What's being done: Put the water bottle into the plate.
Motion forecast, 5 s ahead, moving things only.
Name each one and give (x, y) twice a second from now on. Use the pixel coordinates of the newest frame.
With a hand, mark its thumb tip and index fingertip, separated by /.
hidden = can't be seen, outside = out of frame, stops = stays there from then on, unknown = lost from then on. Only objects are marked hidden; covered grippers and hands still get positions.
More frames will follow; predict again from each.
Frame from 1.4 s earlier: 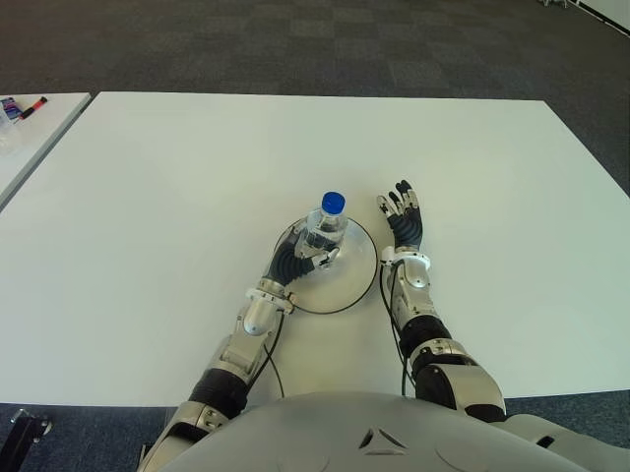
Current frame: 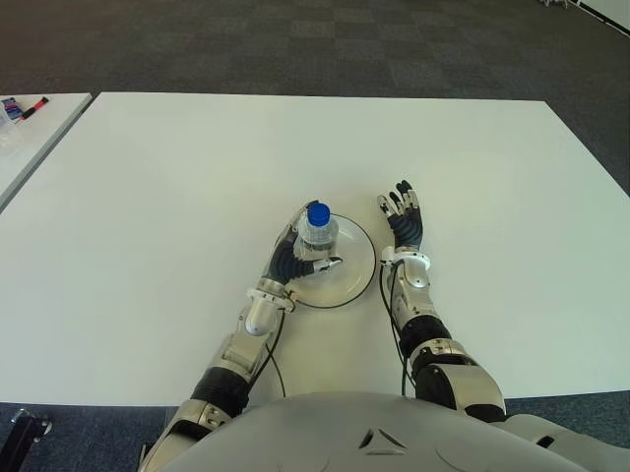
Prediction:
left robot hand: (342, 261)/(318, 203) (341, 260)/(318, 204) (340, 259)/(317, 206) (340, 258)/(316, 207) (337, 257)/(314, 207) (335, 257)/(313, 207) (334, 252)/(309, 199) (337, 246)/(309, 184) (341, 240)/(307, 166) (338, 239)/(301, 162) (320, 223)/(275, 151)

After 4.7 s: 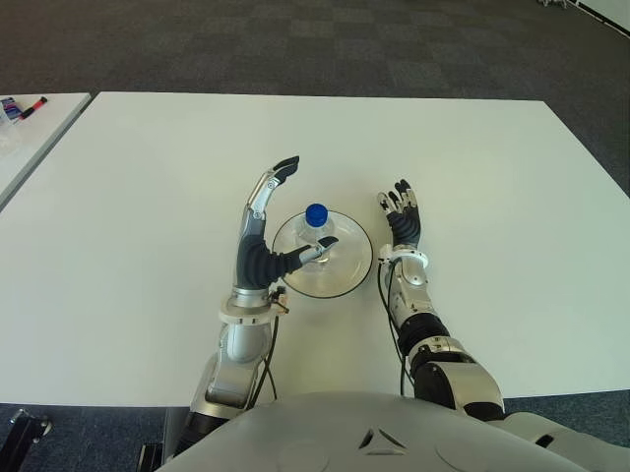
left robot hand: (338, 239)/(298, 160) (303, 220)/(254, 152) (276, 214)/(222, 153) (272, 210)/(221, 157) (266, 211)/(219, 166) (273, 213)/(228, 172) (272, 211)/(227, 174) (271, 209)/(226, 176) (267, 212)/(229, 186) (269, 218)/(235, 194) (272, 219)/(234, 193)

